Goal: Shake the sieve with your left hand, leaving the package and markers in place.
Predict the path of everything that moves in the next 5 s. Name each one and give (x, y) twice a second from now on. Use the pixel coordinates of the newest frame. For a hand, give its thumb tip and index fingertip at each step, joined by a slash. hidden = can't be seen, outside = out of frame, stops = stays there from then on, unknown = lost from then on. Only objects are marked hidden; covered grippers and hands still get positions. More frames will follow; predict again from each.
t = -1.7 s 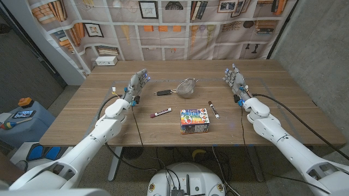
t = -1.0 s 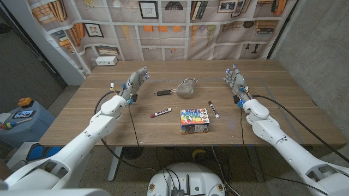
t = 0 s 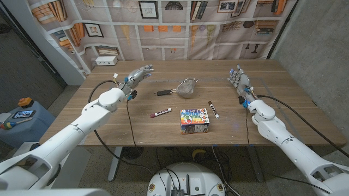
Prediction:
left robot hand: (152, 71)/(152, 65) (154, 74)/(154, 66) (156, 77)/(156, 68) (159, 80)/(159, 70) (161, 84)/(162, 74) (163, 87)/(164, 77) (164, 89)/(165, 78) (164, 91)/(167, 80) (166, 94)/(169, 82) (168, 95)/(171, 83) (169, 96)/(172, 83)

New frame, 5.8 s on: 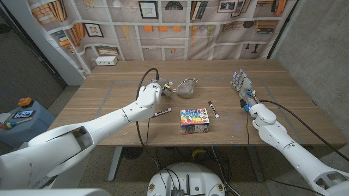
left robot hand: (170, 96)/(173, 84) (169, 96)/(172, 84) (168, 95)/(172, 84) (167, 95)/(172, 84) (167, 95)/(172, 84) (167, 95)/(172, 84) (167, 94)/(172, 83) (167, 91)/(171, 80) (168, 87)/(172, 78) (168, 85)/(172, 76) (168, 84)/(172, 75)

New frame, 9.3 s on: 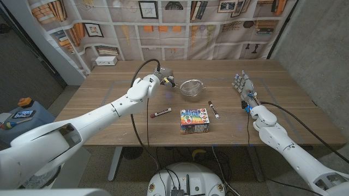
metal sieve with black handle: (184, 87) (184, 87) (183, 87) (183, 85) (182, 83) (183, 78) (184, 77) (183, 80) (181, 84) (181, 83) (181, 81)
left robot hand: (171, 86)/(173, 79) (170, 85)/(174, 79) (170, 85)/(175, 79) (170, 84)/(176, 79) (170, 83)/(177, 78) (170, 80)/(178, 75) (170, 79)/(178, 73) (169, 81)/(177, 75) (169, 85)/(176, 78) (169, 84)/(176, 77) (169, 82)/(176, 75)

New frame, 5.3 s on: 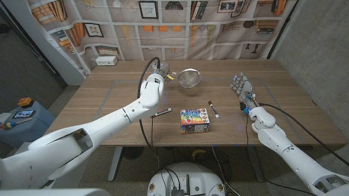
metal sieve with black handle: (182, 77) (184, 73) (184, 72) (184, 73) (183, 78) (182, 81) (182, 84) (182, 85) (181, 86) (180, 87) (179, 88)
left robot hand: (169, 79)/(176, 73) (170, 76)/(177, 70) (170, 75)/(178, 69) (170, 76)/(178, 71) (169, 80)/(177, 74) (168, 83)/(176, 77) (168, 86)/(176, 80) (168, 87)/(176, 81) (167, 89)/(174, 83) (166, 92)/(173, 86) (165, 94)/(172, 88)

